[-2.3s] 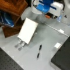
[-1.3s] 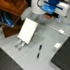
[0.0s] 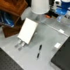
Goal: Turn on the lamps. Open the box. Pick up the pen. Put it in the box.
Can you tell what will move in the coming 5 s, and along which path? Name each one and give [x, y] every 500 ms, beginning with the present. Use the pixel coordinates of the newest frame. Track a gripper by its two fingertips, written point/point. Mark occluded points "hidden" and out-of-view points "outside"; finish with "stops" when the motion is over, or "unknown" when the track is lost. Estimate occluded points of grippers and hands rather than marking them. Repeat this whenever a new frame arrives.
gripper: [60, 15]/[69, 18] [60, 15]/[68, 18] [59, 17]/[67, 20] [61, 21]/[63, 22] [61, 24]/[61, 24] [62, 26]/[62, 26] [61, 28]/[61, 28] [58, 29]/[58, 29] stops

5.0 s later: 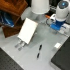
gripper: [58, 30]/[58, 30] [60, 25]/[60, 25] [60, 25]/[60, 25] [61, 26]/[61, 26] [61, 28]/[61, 28] [60, 30]/[60, 30] [60, 32]/[60, 32] [60, 32]/[60, 32] [60, 30]/[60, 30] [60, 27]/[60, 27] [60, 25]/[60, 25]

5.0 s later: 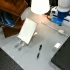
gripper: [60, 25]/[60, 25] [60, 25]/[60, 25] [58, 24]/[63, 26] [57, 22]/[65, 26] [55, 22]/[65, 27] [51, 26]/[60, 30] [48, 29]/[56, 33] [49, 36]/[56, 39] [50, 40]/[58, 42] [52, 41]/[60, 43] [54, 42]/[61, 43]

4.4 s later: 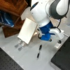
gripper: [52, 41]/[59, 43] [53, 42]/[61, 43] [54, 44]/[62, 44] [55, 46]/[61, 45] [55, 47]/[62, 46] [55, 47]/[62, 46] [56, 46]/[60, 45] [58, 45]/[59, 45] [59, 45]/[59, 45] [59, 45]/[59, 45] [59, 45]/[59, 45]

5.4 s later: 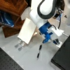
black box lid with white tab: [64, 56] [65, 55] [68, 57] [69, 60] hidden hidden hidden hidden hidden hidden hidden
gripper: [59, 45]/[59, 45] [62, 43]/[62, 43] [68, 43]/[69, 43] outside outside outside outside outside outside outside outside

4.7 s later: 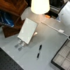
gripper: outside outside [65, 38]/outside [57, 34]/[69, 37] [48, 31]/[60, 34] [39, 32]/[50, 34] [37, 36]/[48, 36] [36, 40]/[47, 37] [38, 43]/[48, 40] [38, 46]/[47, 42] [36, 48]/[46, 45]

